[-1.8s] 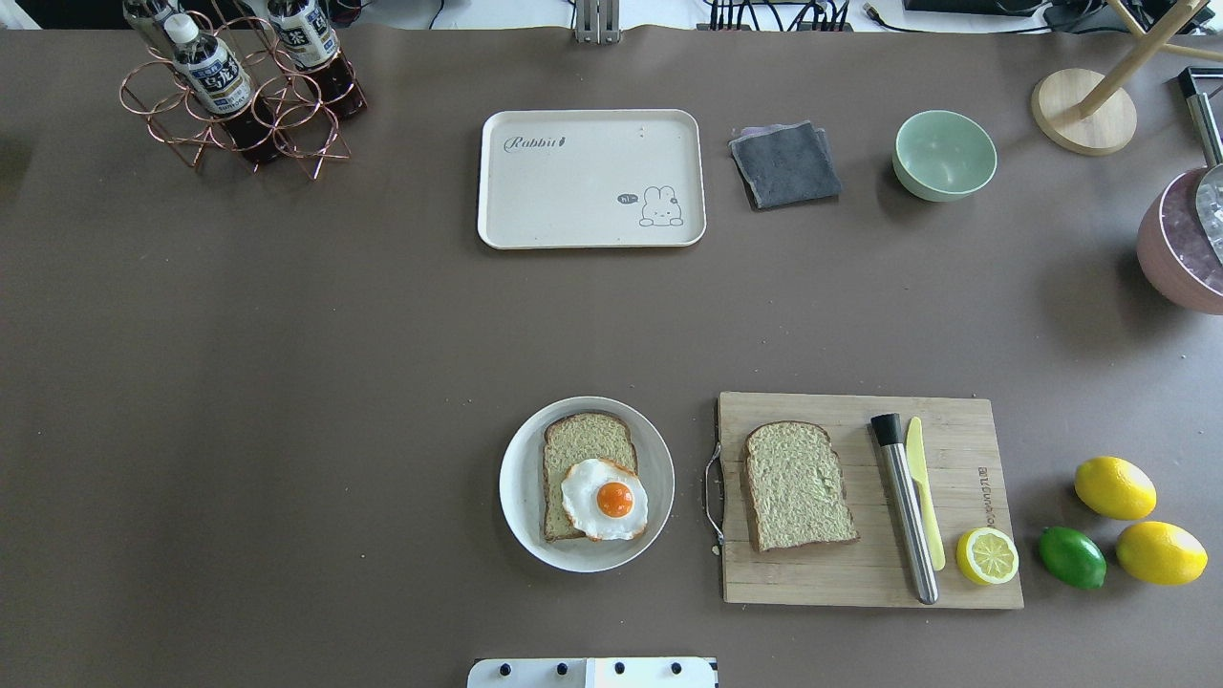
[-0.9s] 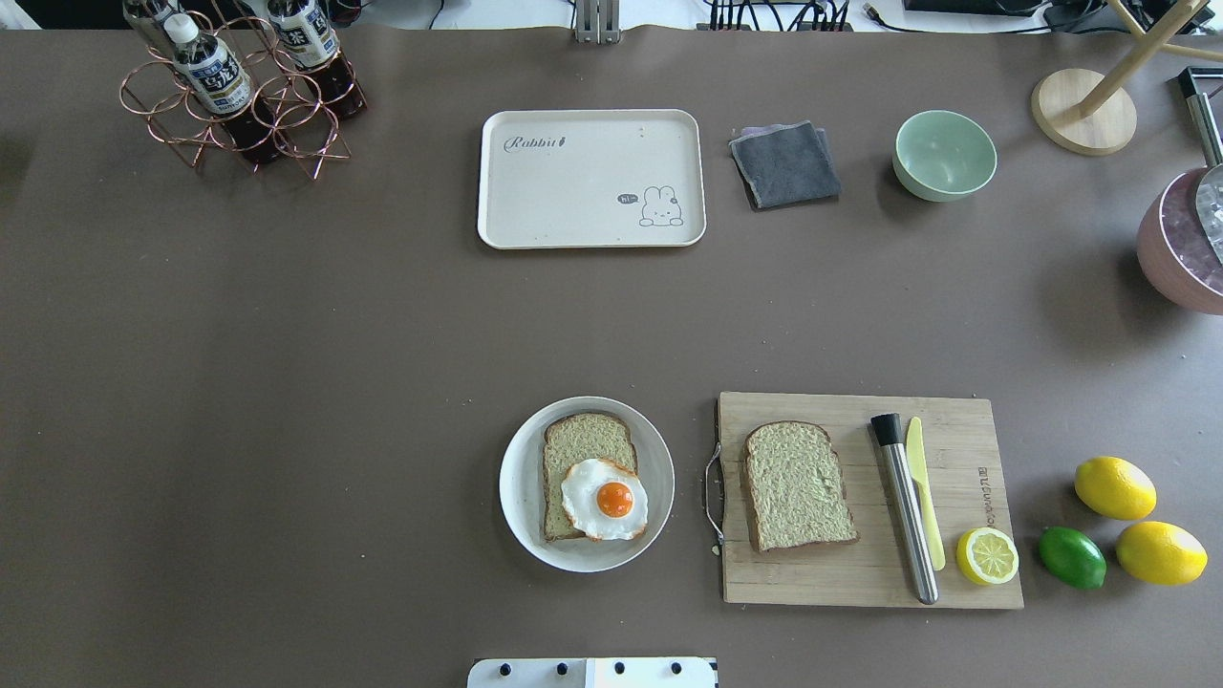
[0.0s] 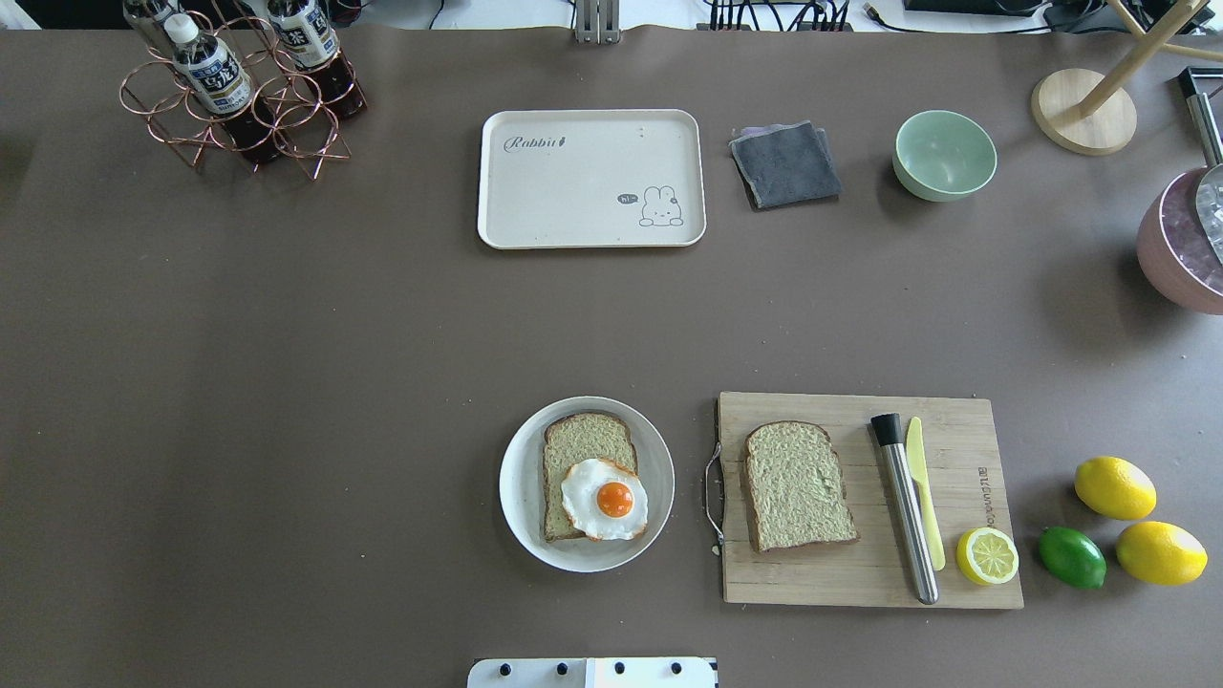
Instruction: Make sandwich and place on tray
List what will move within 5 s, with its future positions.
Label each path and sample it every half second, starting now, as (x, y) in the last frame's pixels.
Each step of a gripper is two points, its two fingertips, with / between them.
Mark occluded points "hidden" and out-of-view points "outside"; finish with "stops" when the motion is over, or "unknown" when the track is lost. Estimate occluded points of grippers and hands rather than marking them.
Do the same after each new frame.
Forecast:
robot's left gripper: outside outside outside outside outside outside outside outside outside outside/(12, 195) (39, 181)/(96, 172)
robot's right gripper: outside outside outside outside outside outside outside outside outside (1197, 170)/outside (1056, 158)/(1117, 164)

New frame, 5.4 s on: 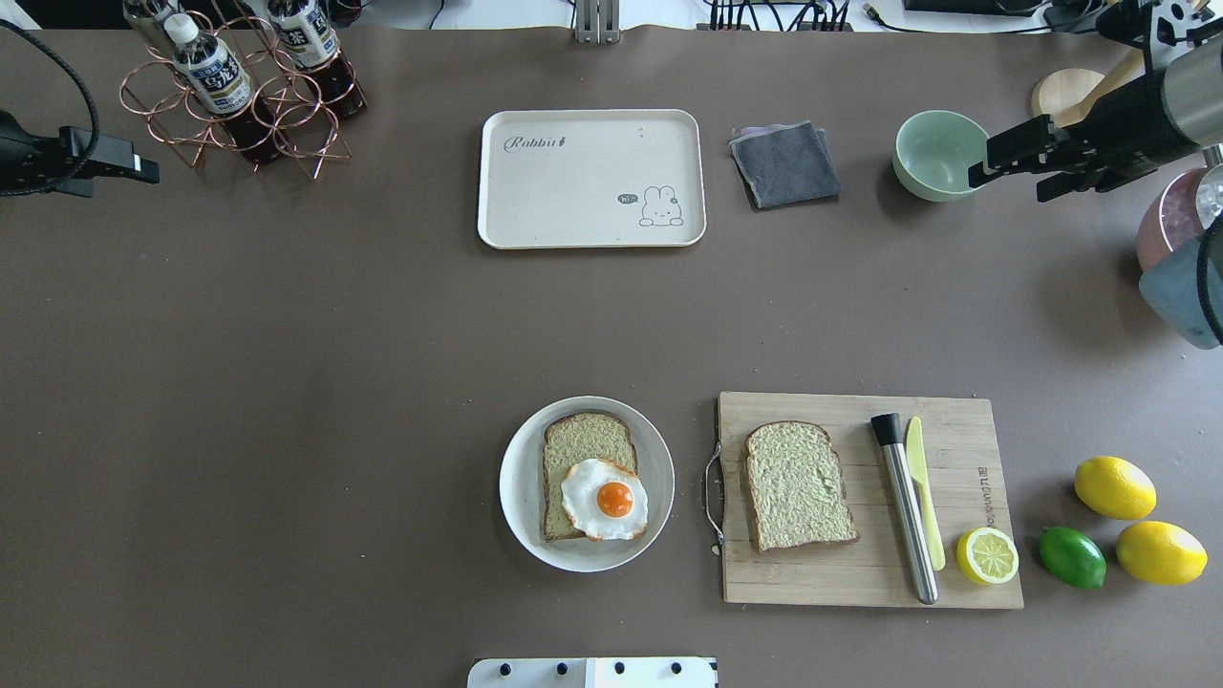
bread slice: (799, 487) (799, 487) (799, 487) (799, 487) (799, 487) (799, 487) (802, 487) (805, 487) (794, 474) (769, 448) (662, 454)
robot's left gripper: (98, 189)/(160, 177) (168, 226)/(234, 217) (234, 267)/(302, 255) (248, 278)/(315, 265) stops
robot's right gripper: (968, 184)/(1032, 197) (880, 254)/(947, 270) (794, 341)/(864, 355) (800, 403)/(862, 412) (801, 442)/(859, 446) (802, 453)/(855, 457) (800, 465)/(845, 468) (804, 469)/(842, 471) (809, 460)/(819, 461) (782, 428)/(791, 430) (681, 434)/(688, 436)

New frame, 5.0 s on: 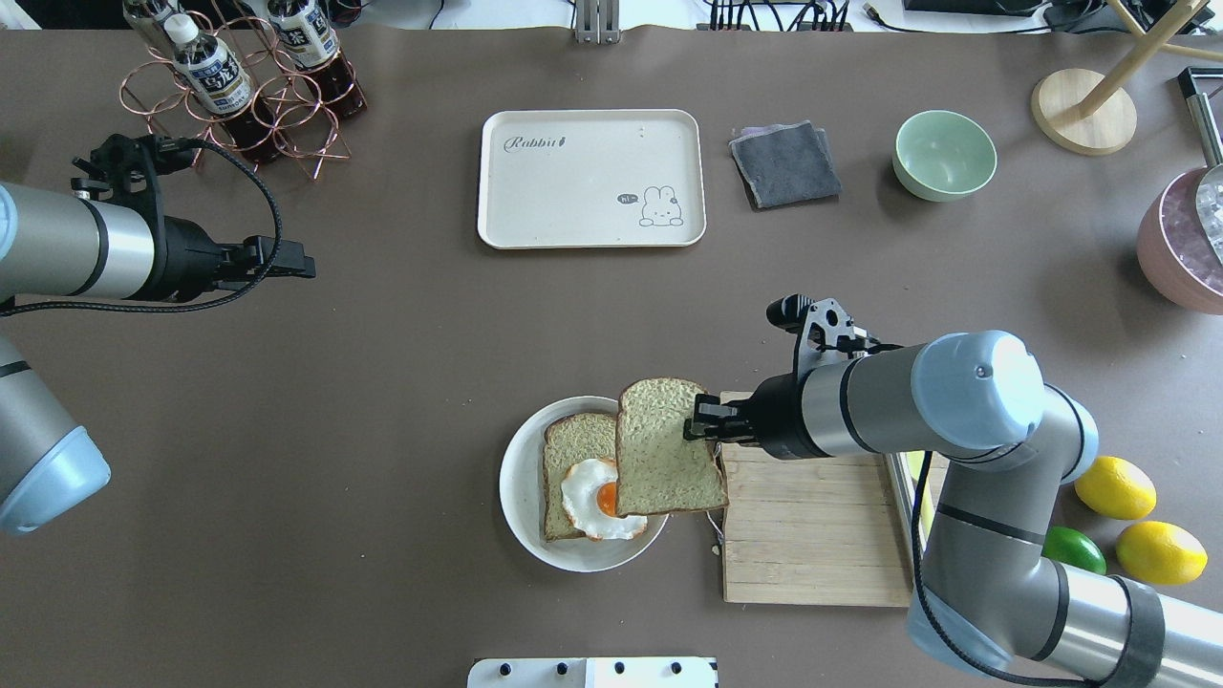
bread slice: (669, 449) (610, 486) (592, 491) stops
robot's left gripper: (249, 281)/(313, 269) (247, 282)/(312, 270) (247, 282)/(311, 270) (248, 283)/(312, 271) (250, 282)/(315, 271) (332, 302)/(397, 285) (422, 378)/(484, 364) (468, 459)/(519, 454) (488, 496)/(520, 494) (505, 497)/(533, 495) (518, 492)/(525, 491)
robot's right gripper: (687, 430)/(694, 431) (618, 470)/(625, 471) (611, 473)/(619, 474) (614, 474)/(623, 475) (592, 462)/(648, 471) (625, 389)/(693, 408) (722, 314)/(788, 337) (756, 309)/(821, 332) stops

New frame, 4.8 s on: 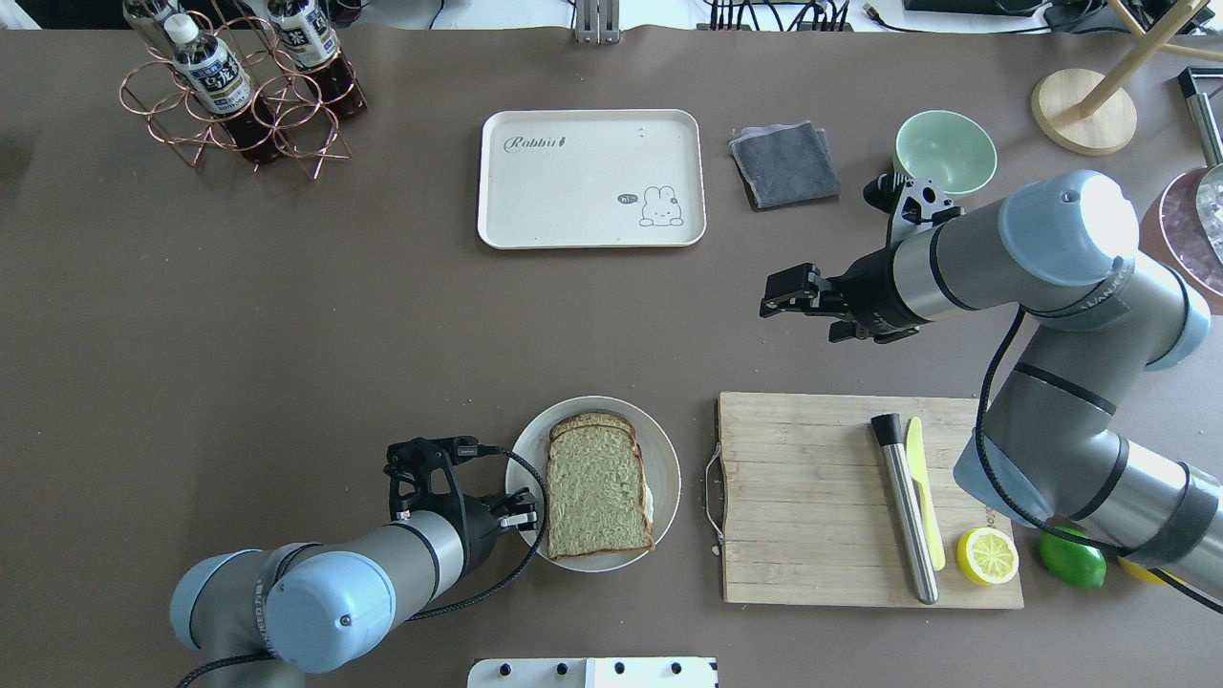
bread slice: (598, 493) (600, 497) (604, 481) (589, 425) (593, 337) (593, 267) (591, 201) (589, 142) (592, 152) (594, 162) (594, 162)
bread slice: (596, 478) (602, 480) (604, 464) (589, 413) (590, 332) (590, 265) (589, 201) (589, 144) (591, 154) (592, 164) (592, 164)
round white plate: (592, 484) (600, 488) (600, 472) (585, 419) (586, 333) (584, 264) (582, 199) (579, 140) (584, 151) (589, 162) (589, 162)
robot's left gripper: (513, 495)/(531, 494) (521, 486)/(524, 486) (520, 472)/(523, 472) (506, 424)/(509, 423) (514, 366)/(516, 364) (537, 277)/(539, 275) (519, 197)/(521, 194) (530, 190)/(532, 188) (535, 199)/(537, 197) (521, 203)/(544, 178) (492, 194)/(517, 167)
robot's right gripper: (764, 310)/(827, 333) (764, 310)/(828, 333) (768, 312)/(831, 335) (774, 315)/(837, 338) (786, 316)/(849, 339) (790, 313)/(853, 337) (790, 312)/(853, 335) (794, 310)/(857, 330) (796, 308)/(859, 329) (796, 307)/(859, 328) (802, 296)/(865, 318)

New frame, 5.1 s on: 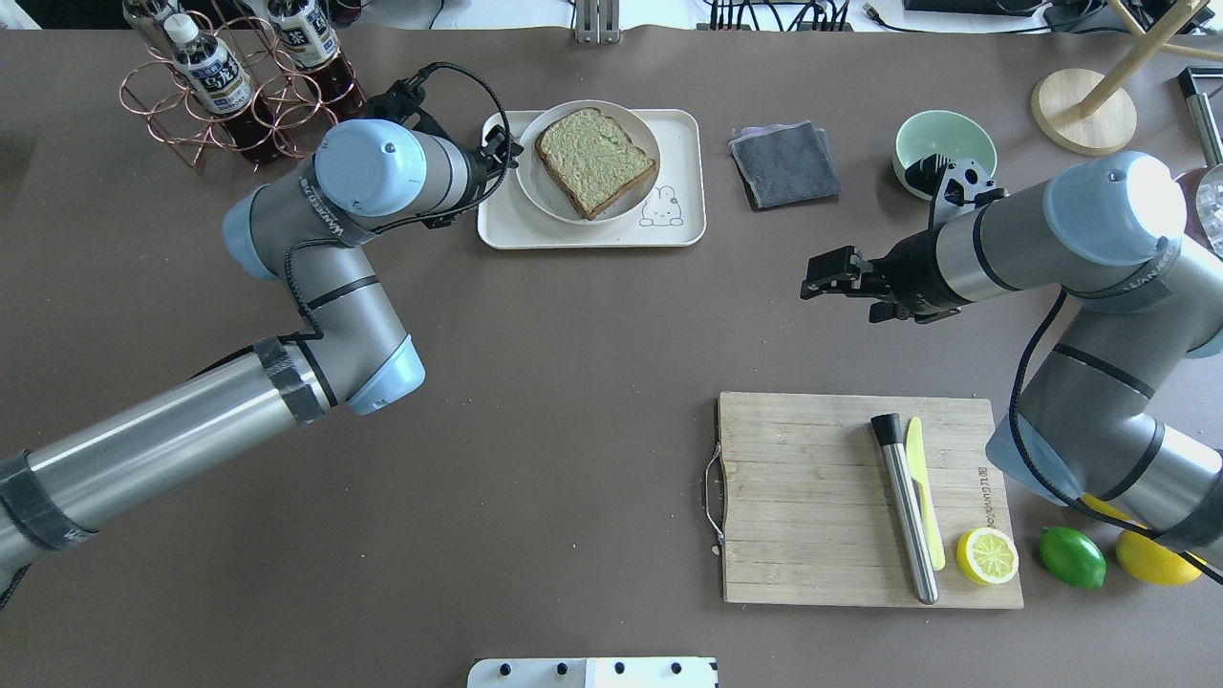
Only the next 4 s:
robot's left gripper: (474, 201)/(508, 168) (353, 217)/(421, 185) (162, 190)/(252, 181) outside outside outside outside outside outside
robot's right gripper: (805, 291)/(868, 313) (865, 254)/(932, 271) (1021, 207)/(1101, 206) outside outside outside stops

